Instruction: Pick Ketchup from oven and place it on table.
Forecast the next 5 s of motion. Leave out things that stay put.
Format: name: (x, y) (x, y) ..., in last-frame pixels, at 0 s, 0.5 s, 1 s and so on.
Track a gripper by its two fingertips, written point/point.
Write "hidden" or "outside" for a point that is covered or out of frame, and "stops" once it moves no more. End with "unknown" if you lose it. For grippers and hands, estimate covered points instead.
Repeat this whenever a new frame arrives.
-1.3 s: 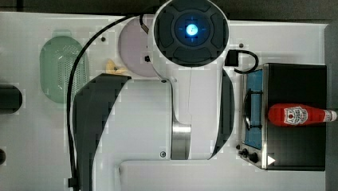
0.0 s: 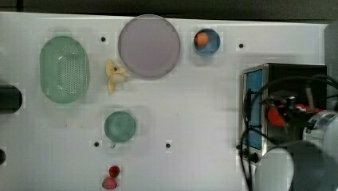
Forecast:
red ketchup bottle: (301, 115) (301, 115) (301, 115) (302, 114) (303, 112) hidden (284, 75) hidden hidden hidden (183, 85)
gripper: (282, 139)/(273, 105) (310, 132)/(306, 100) (300, 130)/(300, 103) (290, 134)/(290, 108) (295, 123)/(296, 104) (302, 123)/(301, 102) (281, 100)/(274, 76) (203, 81)/(186, 61) (180, 103)/(166, 89) (185, 112)/(173, 99) (184, 118)/(169, 102)

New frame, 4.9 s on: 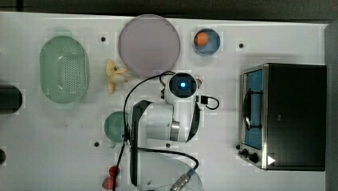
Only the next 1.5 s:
gripper: (182, 116)/(169, 101) (183, 111)/(167, 94) (182, 78)/(161, 54) (190, 83)/(161, 53)

